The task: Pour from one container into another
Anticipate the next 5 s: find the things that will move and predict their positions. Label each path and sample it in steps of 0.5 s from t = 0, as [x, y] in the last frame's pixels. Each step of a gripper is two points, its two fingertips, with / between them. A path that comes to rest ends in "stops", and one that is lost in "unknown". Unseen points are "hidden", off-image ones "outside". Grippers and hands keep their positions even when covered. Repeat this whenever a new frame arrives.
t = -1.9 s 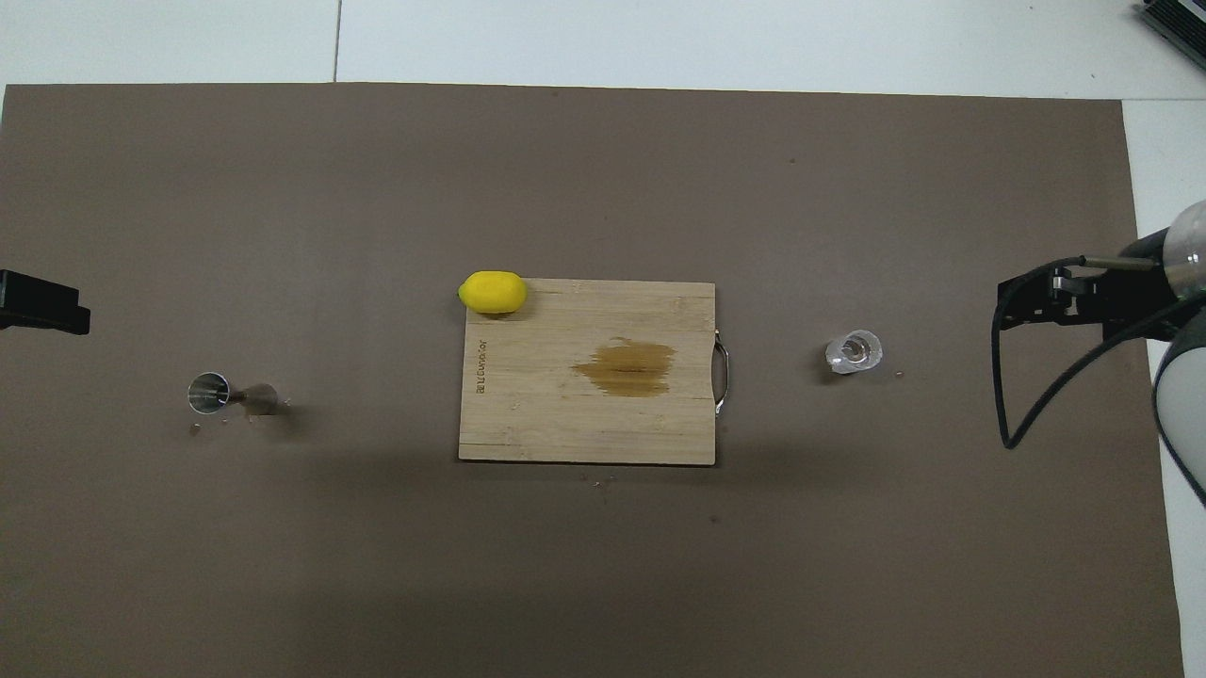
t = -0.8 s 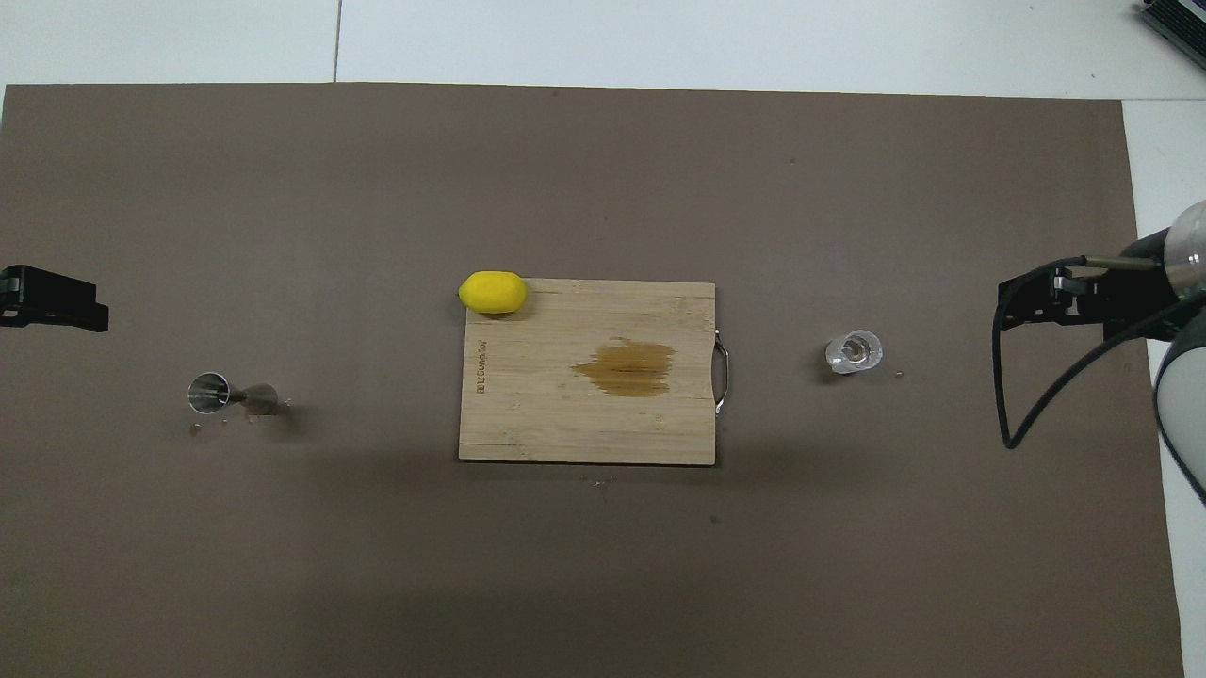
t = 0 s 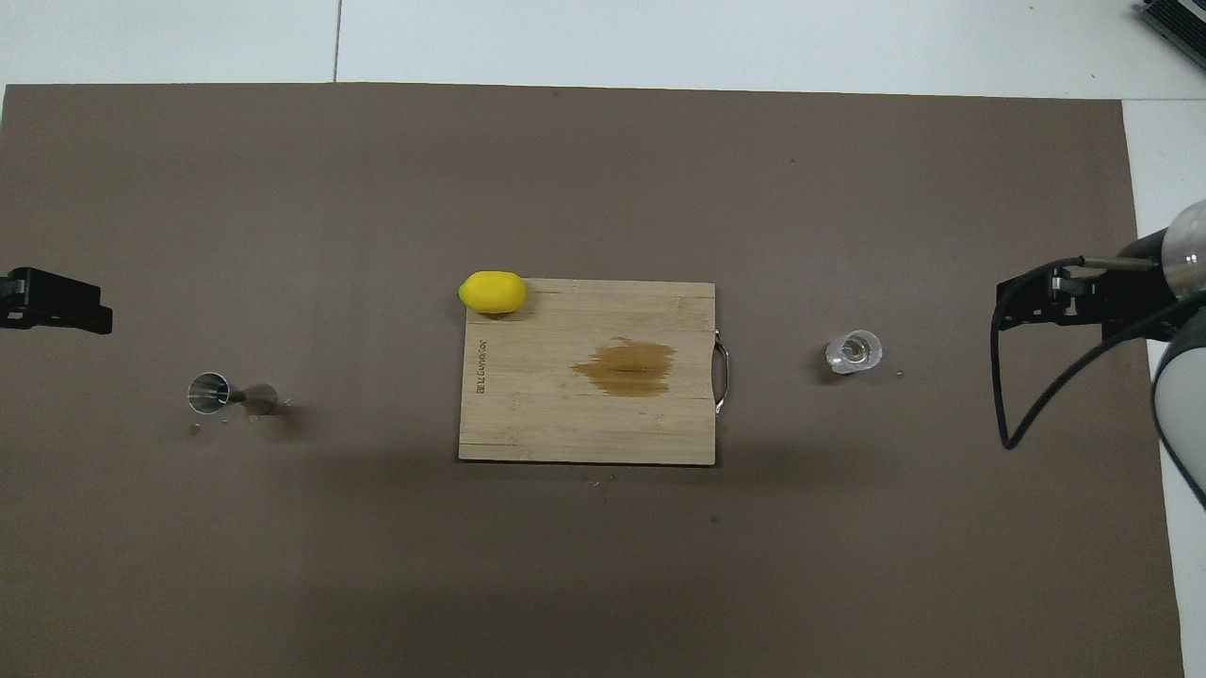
robot's left gripper: [99, 320]/outside [129, 303]/[30, 313] [131, 314]/[33, 334] [104, 296]/outside [163, 308]/[60, 320] [124, 316]/[31, 318] [80, 334]/[30, 315] [66, 370]/[54, 325] [74, 410]/[79, 346] [115, 449]/[123, 377] [154, 430]/[158, 356]

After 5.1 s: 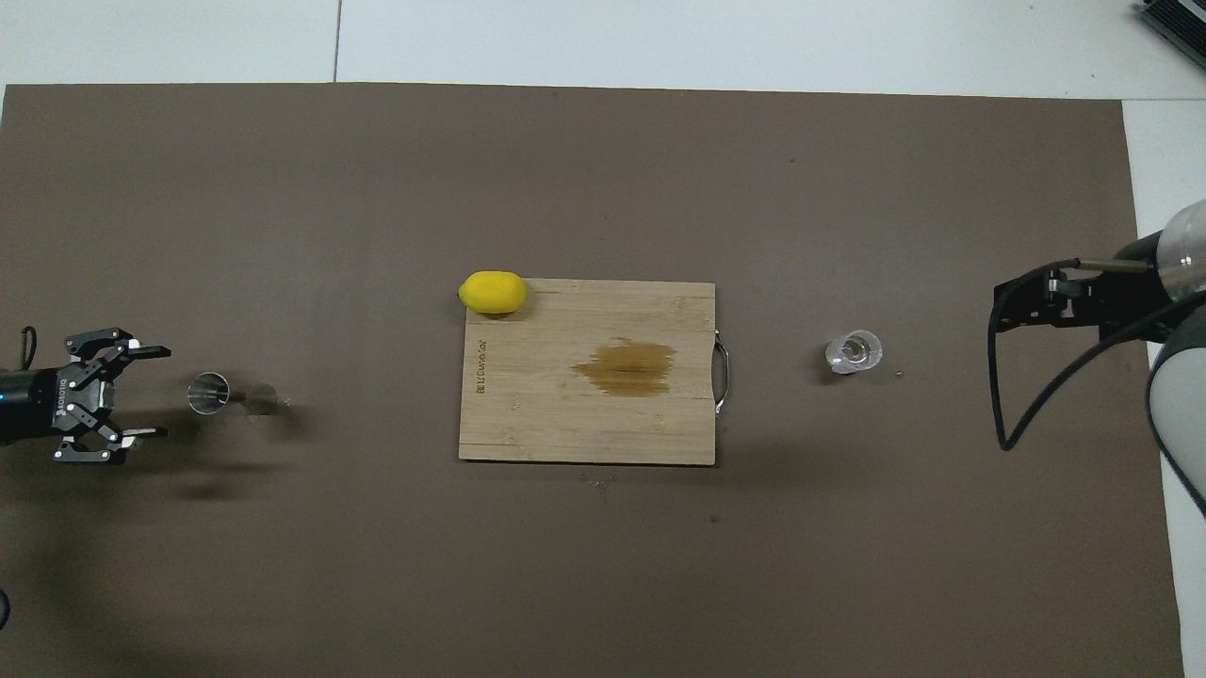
metal jigger: [232, 395] [232, 395] [232, 395] [232, 395] [232, 395] [237, 390] [271, 376] [364, 362] [489, 350] [573, 339] [630, 367]
robot's left gripper: [162, 427]/[166, 353] [195, 434]/[203, 361] [202, 436]/[210, 362] [216, 432]/[222, 364] [223, 422]/[227, 373] [223, 411]/[226, 371] [263, 389]/[268, 348] [349, 380]/[352, 337] [499, 360]/[495, 320] [600, 349]/[585, 311] [655, 378]/[636, 341]
robot's right gripper: [1101, 332]/[1000, 320] [1100, 333]/[999, 321] [1100, 334]/[999, 322] [1101, 334]/[999, 322] [1101, 334]/[1000, 322] [1101, 334]/[1000, 322] [1101, 334]/[1000, 322] [1101, 333]/[1000, 321] [1103, 317]/[1003, 298] [1065, 337]/[985, 284] [985, 346]/[941, 277]

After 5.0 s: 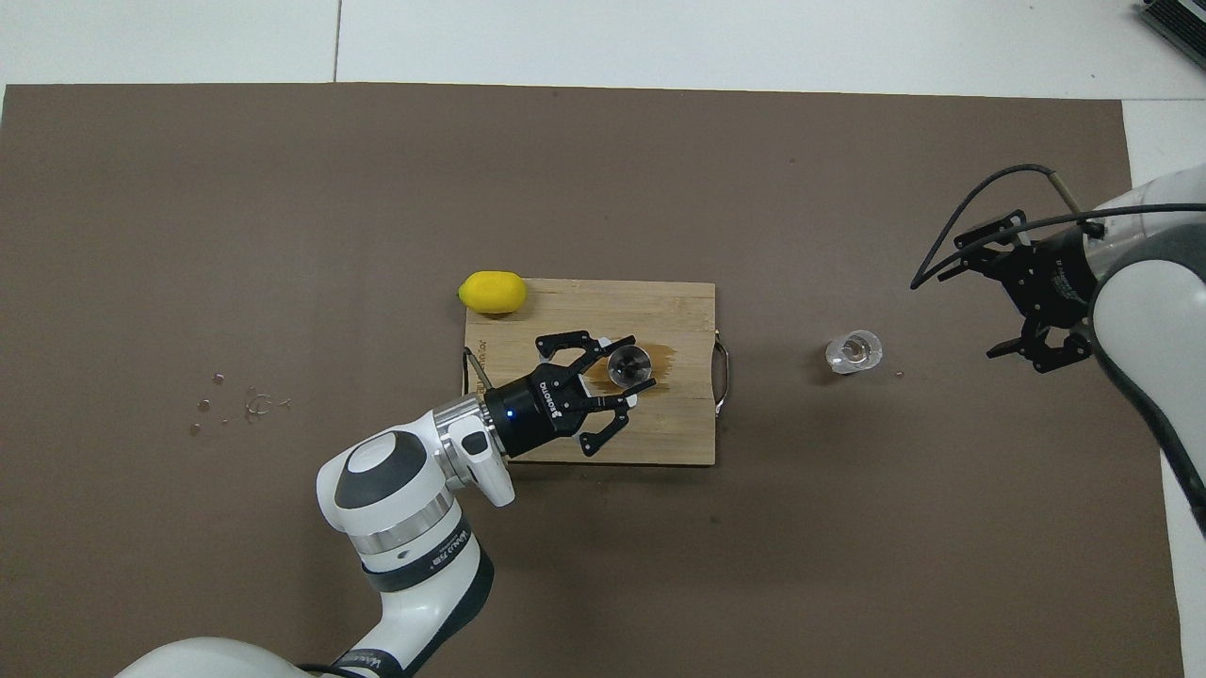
small clear glass: [854, 352] [854, 352] [854, 352] [854, 352] [854, 352] [854, 352] [844, 339] [796, 321] [744, 322] [699, 330] [665, 338]
robot's left gripper: [653, 375]/[634, 338] [661, 387]/[643, 352] [659, 387]/[640, 351] [656, 401]/[625, 343] [616, 402]/[583, 338] [510, 433]/[490, 363] [338, 494]/[343, 421] [180, 489]/[204, 415] [87, 463]/[118, 386] [46, 415]/[35, 339] [29, 401]/outside
robot's right gripper: [992, 346]/[946, 277] [946, 348]/[919, 280] [913, 367]/[895, 301] [886, 377]/[868, 314] [874, 380]/[857, 317] [863, 382]/[847, 326] [848, 360]/[842, 326] [792, 341]/[788, 304] [741, 333]/[738, 294] [702, 341]/[697, 301] [691, 349]/[680, 310]

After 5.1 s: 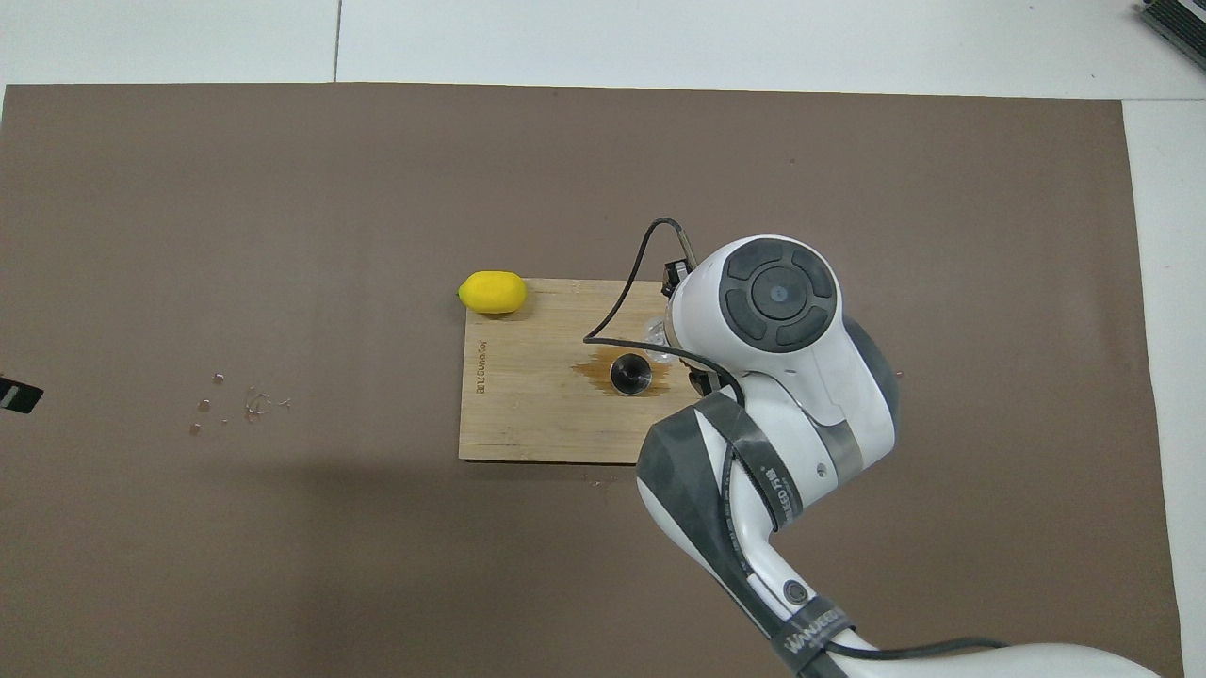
small clear glass: [661, 339] hidden hidden hidden [665, 362] [702, 354] [798, 351] [848, 361] [867, 360] stops
robot's left gripper: [26, 398]/outside [40, 379]/outside [66, 360]/outside [52, 347]/outside [63, 312]/outside [73, 312]/outside [87, 312]/outside [96, 310]/outside stops
robot's right gripper: [688, 351]/[677, 312] [687, 355]/[672, 317] [689, 360]/[670, 323] [690, 364]/[672, 327] [690, 372]/[675, 335] [713, 373]/[699, 335] [802, 370]/[792, 334] [845, 380]/[838, 346] [869, 382]/[863, 338] [899, 394]/[884, 330] [953, 394]/[906, 346]

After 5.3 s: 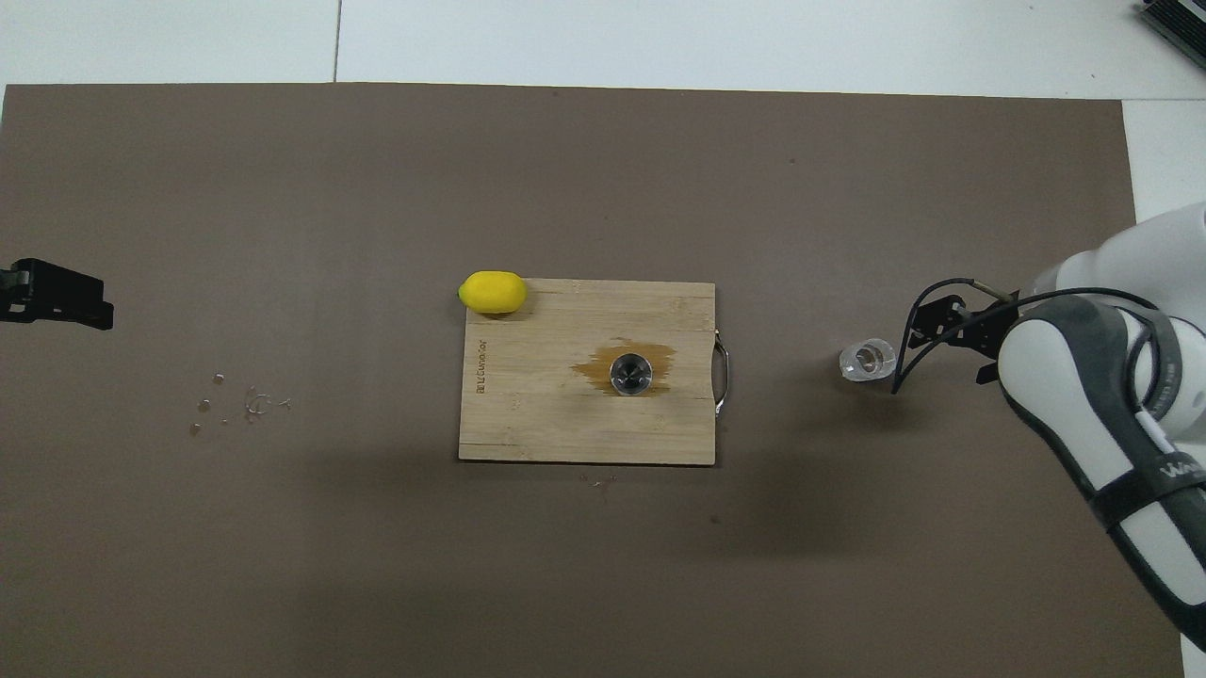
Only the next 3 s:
robot's right gripper: [977, 374]/[915, 341] [980, 339]/[903, 316] [1118, 292]/[1016, 276] [1136, 309]/[1031, 307] [1130, 318]/[1026, 318] [1124, 327]/[1019, 317] [1121, 330]/[1017, 319]

